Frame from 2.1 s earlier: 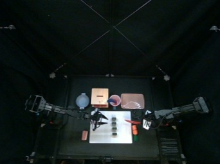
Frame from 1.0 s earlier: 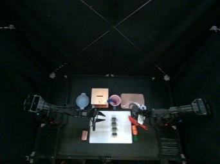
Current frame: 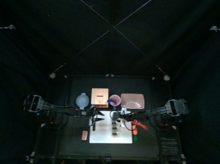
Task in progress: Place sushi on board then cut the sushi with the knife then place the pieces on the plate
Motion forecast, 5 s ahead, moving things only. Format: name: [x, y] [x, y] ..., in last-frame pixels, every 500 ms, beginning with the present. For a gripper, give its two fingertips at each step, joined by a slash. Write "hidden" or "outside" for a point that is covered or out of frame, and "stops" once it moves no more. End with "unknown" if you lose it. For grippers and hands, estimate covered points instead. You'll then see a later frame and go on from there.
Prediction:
sushi roll piece: [114, 119] [114, 119] [114, 119] [124, 109] [128, 102] stops
sushi roll piece: [114, 124] [114, 124] [114, 124] [114, 124] [114, 124] [114, 124] [114, 124] [114, 124] [114, 124] [116, 121] [122, 114]
right gripper: [117, 122]/[117, 115] [114, 122]/[115, 116] [114, 121]/[114, 117] [123, 110]/[124, 106] [127, 104]/[129, 100] [126, 104]/[129, 99] [123, 120]/[123, 114] [116, 126]/[115, 120] [115, 126]/[114, 121] [116, 123]/[116, 119] [122, 116]/[123, 112]

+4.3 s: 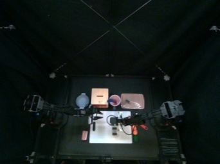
sushi roll piece: [114, 124] [120, 117] [126, 110] [132, 103] stops
sushi roll piece: [114, 129] [114, 129] [114, 129] [114, 129] [114, 129] [114, 129] [115, 127] [117, 125] hidden [136, 104] [136, 104]
right gripper: [114, 126]/[114, 122] [120, 119]/[120, 115] [125, 112]/[127, 108] [131, 105]/[133, 101] [125, 120]/[125, 114] [117, 130]/[117, 124] [116, 129]/[116, 124] [117, 127]/[117, 123] [128, 112]/[130, 108] [135, 106]/[137, 103] [135, 106]/[138, 102]

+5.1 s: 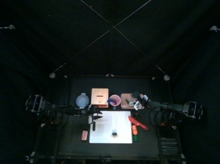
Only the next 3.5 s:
sushi roll piece: [114, 135] [114, 135] [114, 135] [114, 135] [114, 135] [114, 134] hidden [133, 100]
right gripper: [135, 106]/[138, 101] [129, 117]/[131, 111] [123, 127]/[124, 121] [118, 136]/[117, 130] [116, 136]/[115, 131] [117, 132]/[117, 128] [127, 112]/[128, 109] [132, 102]/[134, 98]

